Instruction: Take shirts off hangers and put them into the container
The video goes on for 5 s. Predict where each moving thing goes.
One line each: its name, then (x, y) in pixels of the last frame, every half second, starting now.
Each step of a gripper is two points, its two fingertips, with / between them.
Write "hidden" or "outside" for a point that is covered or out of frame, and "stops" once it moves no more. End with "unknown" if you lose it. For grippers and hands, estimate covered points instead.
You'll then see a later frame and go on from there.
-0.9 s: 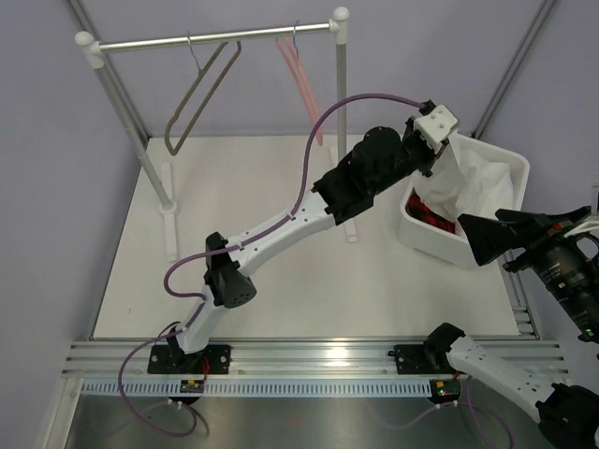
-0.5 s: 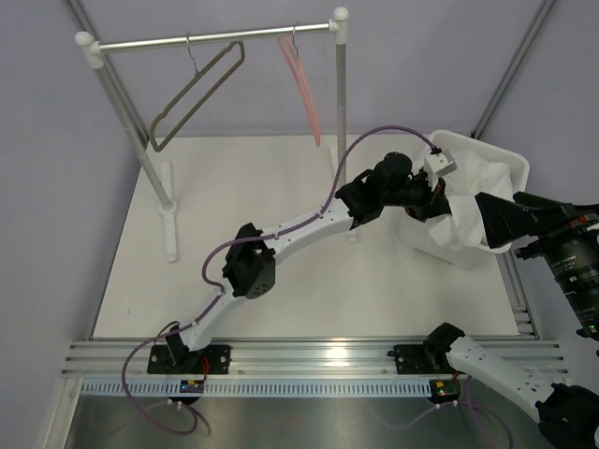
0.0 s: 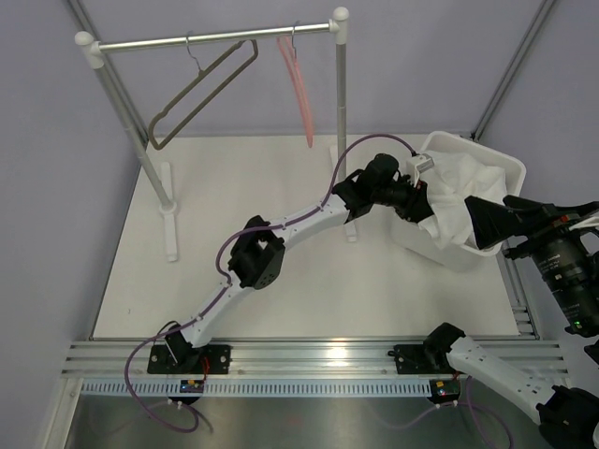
white shirt: (460, 197) (459, 201) (455, 205) (452, 208) (449, 211) (449, 211) (451, 206) (461, 193) (454, 197) stops
robot's left gripper: (431, 216)/(434, 218) (424, 195)/(442, 210) (390, 132)/(413, 147) (366, 209)/(385, 232) (341, 211)/(359, 238) (337, 216)/(355, 243) (333, 215)/(351, 243) (331, 226)/(349, 252) (323, 225)/(342, 249) (286, 228)/(311, 246) (254, 247)/(281, 256)
robot's right gripper: (470, 195)/(506, 194) (445, 200)/(483, 199) (437, 200)/(476, 208) (418, 223)/(453, 236) (416, 213)/(449, 227) (417, 217)/(449, 230) (440, 207)/(440, 207) (521, 128)/(521, 128) (466, 176)/(467, 177) (449, 167)/(476, 189) (409, 188)/(439, 203)

